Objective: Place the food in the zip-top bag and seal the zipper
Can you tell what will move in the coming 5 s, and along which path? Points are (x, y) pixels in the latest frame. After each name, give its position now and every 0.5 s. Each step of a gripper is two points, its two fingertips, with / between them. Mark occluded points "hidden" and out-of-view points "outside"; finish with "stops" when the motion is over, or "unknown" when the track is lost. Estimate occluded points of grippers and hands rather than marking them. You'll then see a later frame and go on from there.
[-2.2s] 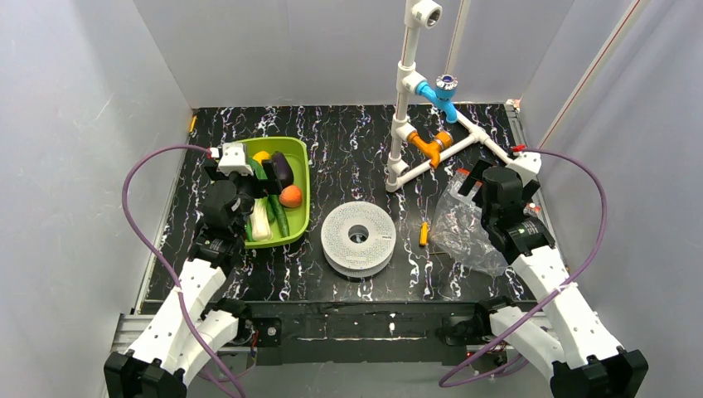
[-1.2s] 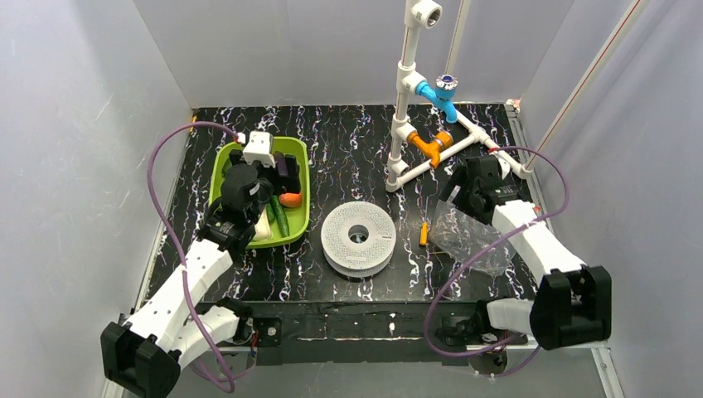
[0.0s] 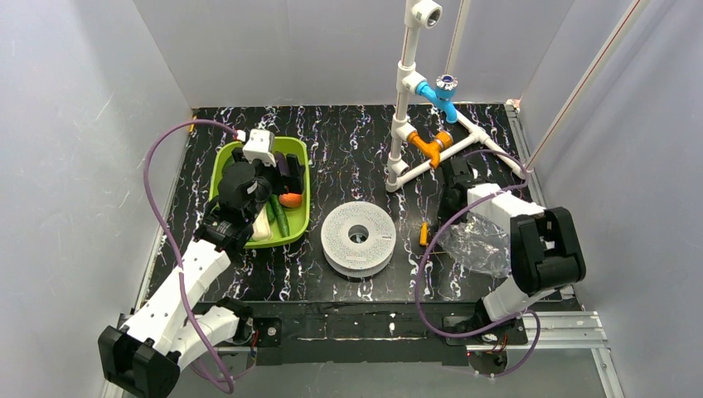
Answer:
clear zip-top bag with orange zipper: (481, 224) (458, 231) (415, 237) (377, 219) (339, 201) (333, 196) (338, 194) (332, 191) stops
robot's left gripper: (268, 160)/(303, 165) (265, 162)/(301, 164) (266, 164)/(301, 164) (256, 161)/(292, 157) (250, 155)/(275, 138) (278, 178)/(295, 160) (267, 202)/(282, 177) (293, 204)/(290, 167) (296, 206)/(292, 170) (299, 194)/(297, 160) (306, 178)/(305, 177)
robot's right gripper: (446, 221)/(446, 221) (454, 209)/(454, 209) (399, 246)/(399, 246) (352, 212)/(352, 212) (331, 200)/(331, 200) (329, 211)/(329, 211) (338, 201)/(338, 201) (339, 206)/(339, 206) (339, 215)/(339, 215) stops

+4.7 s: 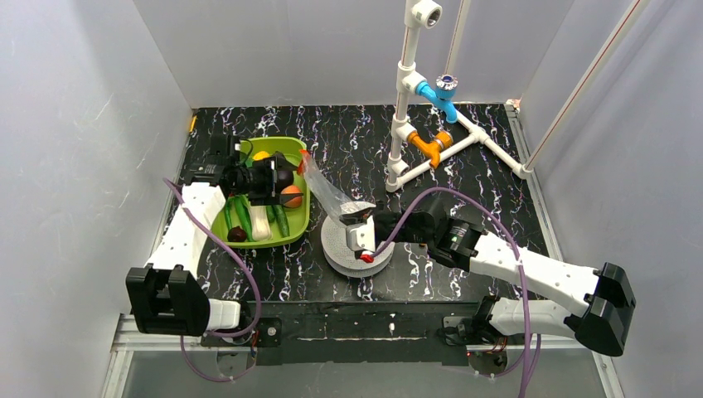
clear zip-top bag with orange zipper: (328, 189) (327, 180) (330, 149) (341, 162) (346, 166) (348, 166) (347, 165) (342, 164) (337, 162) (333, 162) (327, 161)
robot's left gripper: (302, 193)/(302, 171) (306, 166)/(306, 165) (306, 140)/(306, 139) (314, 158)/(315, 158) (315, 159)/(316, 159) stops
robot's right gripper: (338, 218)/(338, 218) (336, 215)/(338, 202) (328, 195)/(352, 171) (313, 154)/(344, 148) (325, 141)/(351, 137) (323, 131)/(349, 128) (319, 137)/(340, 135) (329, 149)/(331, 148) (321, 148)/(321, 148) (314, 155)/(337, 147) (302, 149)/(329, 140)

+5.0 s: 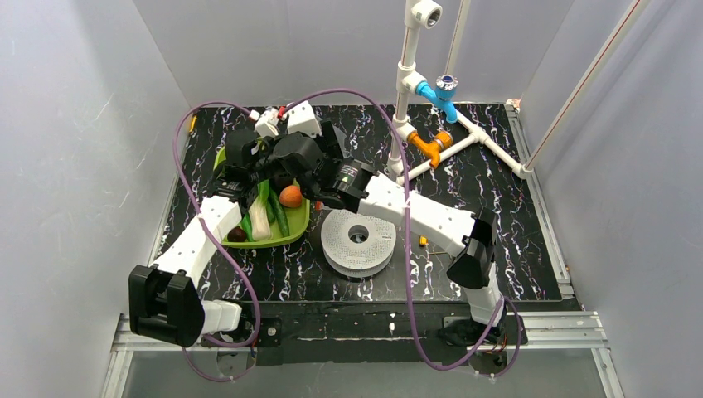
clear zip-top bag with orange zipper: (326, 161) (327, 161) (319, 162) (313, 162) (313, 159) (311, 160) (311, 161) (309, 159) (307, 156) (310, 156) (318, 162)
robot's right gripper: (302, 149)/(328, 140) (317, 154)/(340, 148) (315, 165)/(342, 154) (306, 179)/(323, 169) (307, 186)/(317, 179) (306, 182)/(321, 171) (307, 180)/(320, 171) (308, 181)/(318, 173) (310, 169)/(312, 167) (313, 163)/(313, 163) (323, 155)/(331, 151)

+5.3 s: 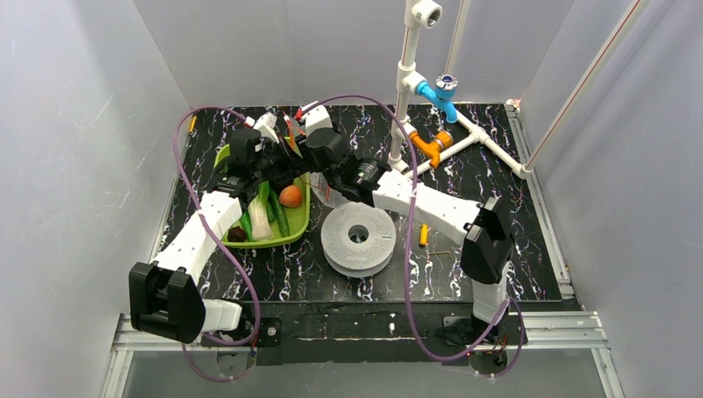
robot's left gripper: (311, 166)/(312, 165) (312, 166)/(313, 166) (309, 169)/(310, 169) (311, 168)/(312, 168) (312, 167)/(313, 167) (312, 167)/(313, 167) (310, 170)/(317, 167) (315, 165)/(316, 165) (318, 161)/(318, 161) (319, 163)/(320, 163) (326, 178)/(327, 178)
robot's right gripper: (311, 150)/(328, 142) (316, 148)/(328, 142) (335, 138)/(362, 128) (315, 163)/(340, 151) (311, 180)/(330, 165) (320, 167)/(327, 161) (328, 163)/(328, 163) (322, 166)/(325, 164) (328, 155)/(328, 155) (325, 154)/(325, 154) (332, 156)/(332, 156)

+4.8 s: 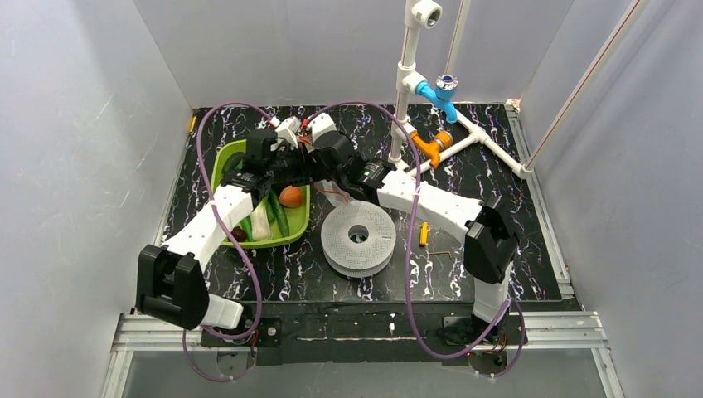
clear zip-top bag with orange zipper: (333, 168) (335, 168) (343, 166) (347, 165) (348, 161) (349, 162) stops
orange peach: (291, 196) (291, 196) (291, 196) (291, 196) (291, 195) (291, 194) (292, 192) (311, 166) (326, 148) (324, 160) (324, 162)
robot's left gripper: (326, 174)/(327, 174) (310, 184)/(323, 179) (267, 197)/(296, 186) (276, 203)/(295, 193) (282, 198)/(300, 191) (287, 202)/(304, 198) (287, 192)/(304, 187) (317, 149)/(324, 142) (332, 154)/(338, 143) (323, 176)/(335, 164) (322, 159)/(333, 147)
robot's right gripper: (329, 158)/(329, 158) (341, 154)/(341, 154) (344, 157)/(344, 157) (345, 154)/(345, 154) (348, 155)/(348, 155) (349, 158)/(349, 158) (349, 158)/(349, 158) (344, 162)/(344, 162) stops

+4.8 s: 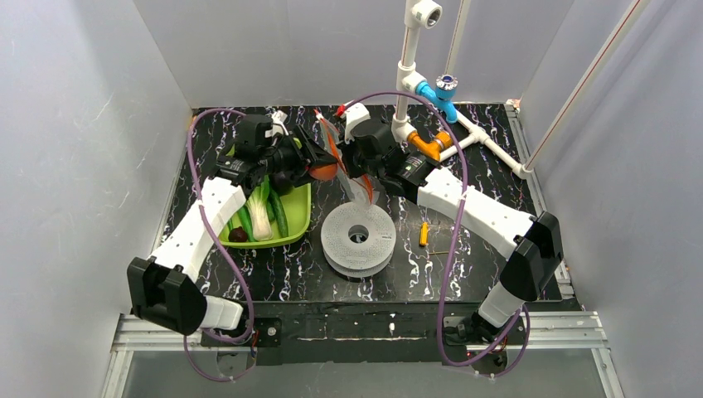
clear zip-top bag with orange zipper: (353, 164) (356, 165) (353, 169) (353, 168) (353, 167) (354, 163) (353, 162) (353, 162) (353, 163) (347, 166) (337, 169)
orange peach: (323, 167) (325, 154) (322, 164) (321, 160) (321, 153) (299, 178) (293, 200) (294, 207) stops
robot's left gripper: (324, 172)/(336, 160) (328, 148)/(337, 135) (323, 171)/(334, 158) (322, 166)/(334, 153) (329, 153)/(338, 138) (292, 177)/(307, 167) (278, 206)/(305, 190) (316, 159)/(333, 146) (331, 163)/(337, 158) (312, 162)/(313, 161) (309, 172)/(310, 171)
robot's right gripper: (343, 158)/(343, 158) (338, 162)/(338, 162) (338, 161)/(338, 161) (336, 161)/(336, 161) (340, 163)/(340, 163) (345, 157)/(345, 157) (345, 157)/(345, 157) (343, 157)/(343, 157) (342, 158)/(342, 158) (350, 151)/(350, 151) (347, 153)/(355, 147)

